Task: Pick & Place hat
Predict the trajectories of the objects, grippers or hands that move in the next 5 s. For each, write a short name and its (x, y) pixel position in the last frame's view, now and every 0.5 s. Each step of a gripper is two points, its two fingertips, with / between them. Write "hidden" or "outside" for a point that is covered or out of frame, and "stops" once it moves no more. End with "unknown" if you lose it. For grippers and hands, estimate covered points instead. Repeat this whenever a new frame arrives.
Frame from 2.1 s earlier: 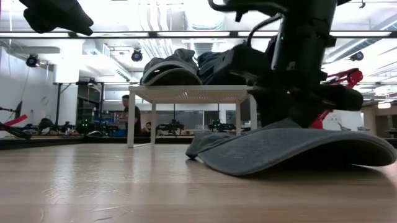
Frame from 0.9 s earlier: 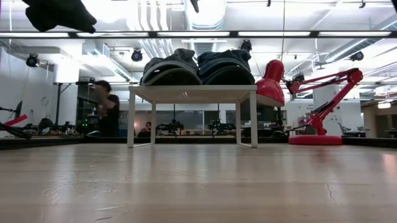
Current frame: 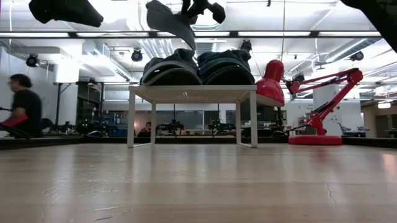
gray baseball cap: (171, 23) (167, 38) (168, 39) (168, 42) (168, 49) (169, 54) stops
robot's left gripper: (97, 20)/(100, 14) (97, 19)/(100, 14) (97, 19)/(101, 14) (97, 19)/(100, 14) (97, 19)/(100, 14) (96, 10)/(99, 7) (88, 8)/(94, 5) (91, 19)/(99, 17) (91, 22)/(99, 22) stops
robot's right gripper: (180, 20)/(180, 20) (176, 34)/(176, 34) (178, 35)/(178, 35) (178, 36)/(178, 36) (174, 34)/(180, 38) (172, 28)/(178, 32) (191, 19)/(194, 21) (198, 44)/(200, 44) (196, 52)/(198, 53) (186, 55)/(188, 55) (180, 50)/(182, 51)

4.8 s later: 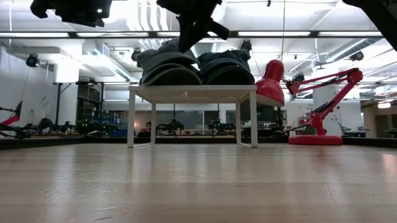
robot's left gripper: (91, 23)/(99, 22) (91, 23)/(99, 22) (91, 23)/(99, 22) (102, 32)/(107, 29) (99, 16)/(101, 10) (91, 34)/(93, 29) (80, 29)/(81, 26) (80, 28)/(81, 25) outside (71, 1)/outside (71, 18)/(67, 14)
robot's right gripper: (181, 50)/(183, 51) (177, 52)/(178, 53) (171, 37)/(172, 38) (232, 20)/(233, 20) (242, 23)/(242, 24) (272, 29)/(272, 30) (303, 31)/(303, 32) (303, 17)/(302, 19) (317, 3)/(315, 5) outside (330, 1)/(328, 3)

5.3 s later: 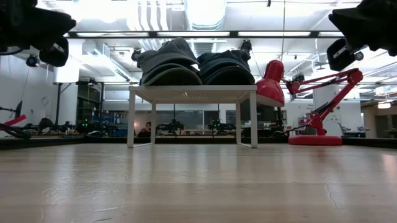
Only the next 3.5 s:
robot's left gripper: (72, 23)/(68, 19) (72, 37)/(68, 34) stops
robot's right gripper: (331, 15)/(329, 17) (334, 32)/(332, 34) (334, 42)/(332, 44) stops

